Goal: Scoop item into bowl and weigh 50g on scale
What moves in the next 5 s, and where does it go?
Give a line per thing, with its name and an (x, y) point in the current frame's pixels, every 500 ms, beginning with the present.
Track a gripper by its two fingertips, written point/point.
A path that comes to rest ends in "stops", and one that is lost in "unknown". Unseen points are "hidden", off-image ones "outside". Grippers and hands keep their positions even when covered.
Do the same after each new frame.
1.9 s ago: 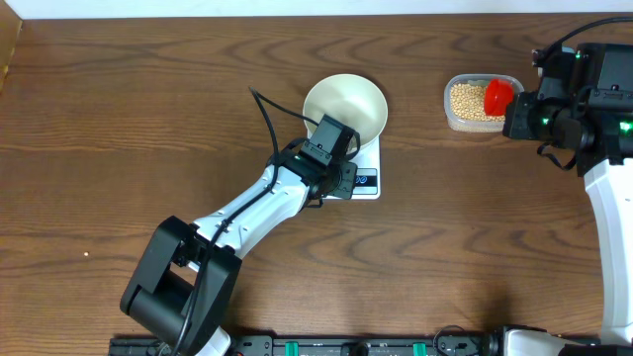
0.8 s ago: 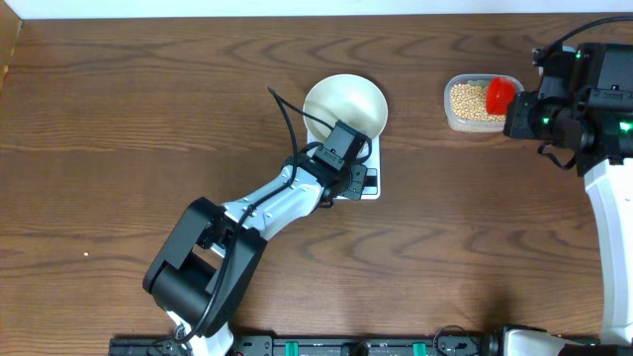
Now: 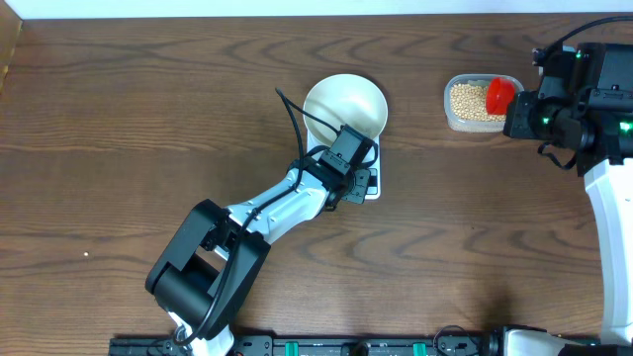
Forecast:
red measuring scoop: (503, 97) (503, 97) (505, 91) (511, 68) (517, 50) (519, 48) (522, 47) (525, 46) stops
robot's left gripper: (353, 178)/(355, 178) (352, 178)/(354, 178) (322, 144)/(324, 144) (171, 79)/(173, 78) (155, 84)/(156, 83) (176, 84)/(178, 83) (197, 83)/(221, 86) (284, 125)/(300, 136) (297, 169)/(312, 185) (292, 155)/(308, 175) (284, 145)/(313, 181)
robot's right gripper: (511, 108)/(511, 108) (511, 108)/(511, 108) (511, 106)/(511, 106) (517, 72)/(517, 72) (520, 66)/(520, 66) (522, 61)/(522, 61) (525, 60)/(525, 60) stops

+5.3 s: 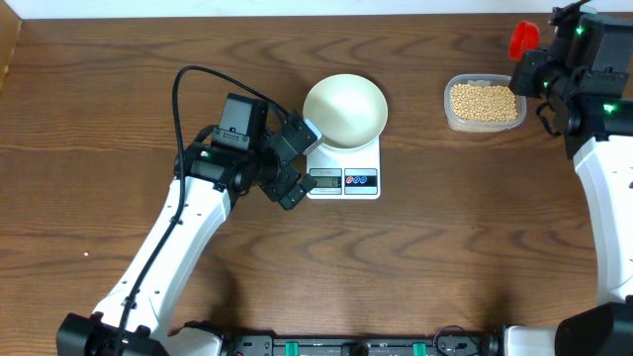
red measuring scoop: (526, 43) (523, 55) hidden hidden hidden (494, 101) (491, 101) (490, 102) (495, 104) (504, 99) (507, 90)
robot's right gripper: (528, 58)/(528, 58) (524, 75)/(524, 75) (523, 95)/(523, 95) (516, 102)/(516, 102) (510, 107)/(510, 107) (493, 108)/(493, 108) (483, 111)/(483, 111) (488, 111)/(488, 111) (509, 111)/(509, 111) (522, 105)/(522, 105) (538, 102)/(538, 102)

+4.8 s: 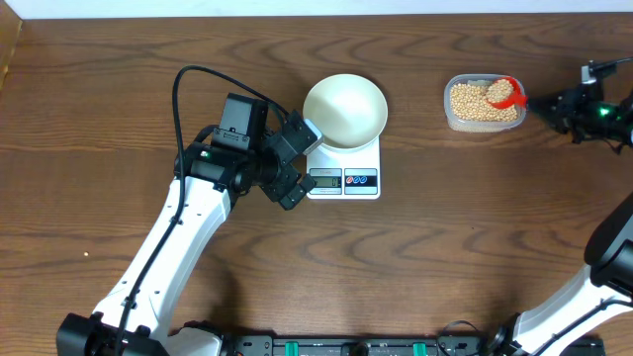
red measuring scoop: (506, 94) (509, 82) (496, 73) (450, 72) (400, 80) (362, 95) (352, 105) (349, 107) (349, 102) (350, 98) (357, 86)
robot's right gripper: (531, 103)/(531, 103) (537, 96)/(537, 96) (523, 88)/(523, 88) (476, 82)/(476, 82) (424, 86)/(424, 86) (391, 99)/(391, 99) (375, 108)/(375, 108) (365, 111)/(365, 111) (360, 115)/(360, 115) (364, 107)/(364, 107) (364, 107)/(364, 107)

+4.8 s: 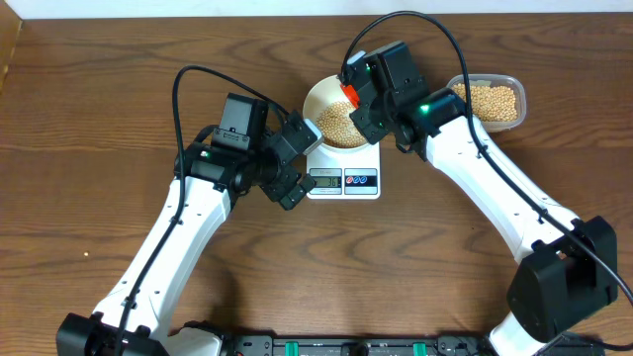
red measuring scoop: (352, 95) (365, 73) (443, 75) (491, 81) (491, 93) (487, 101) (476, 103) (487, 101) (503, 96) (512, 94) (510, 94)
robot's right gripper: (365, 107)/(365, 107) (379, 90)/(379, 90) (459, 79)/(459, 79) (505, 100)/(505, 100) (498, 106)/(498, 106) (492, 109)/(492, 109) (479, 109)/(479, 109) (501, 107)/(501, 107) (526, 105)/(526, 105) (538, 106)/(538, 106) (534, 103)/(534, 103)

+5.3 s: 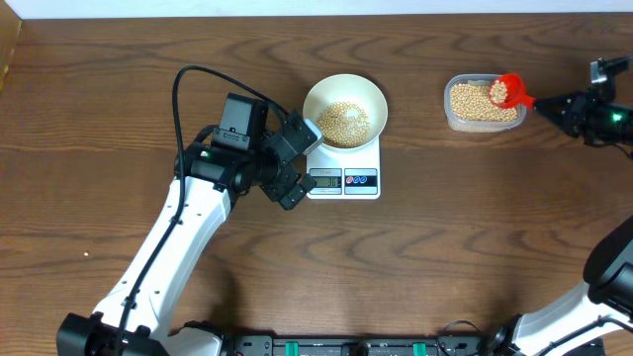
red measuring scoop: (510, 93) (519, 90) (487, 76) (455, 62) (404, 70) (369, 83) (362, 91) (361, 94) (363, 93) (362, 98) (361, 100)
robot's right gripper: (538, 105)/(538, 105) (547, 105)/(547, 105) (544, 89)/(544, 89) (485, 74)/(485, 74) (429, 80)/(429, 80) (398, 89)/(398, 89) (389, 99)/(389, 99) (383, 97)/(383, 97) (384, 96)/(384, 96) (380, 101)/(380, 101) (376, 105)/(376, 105)

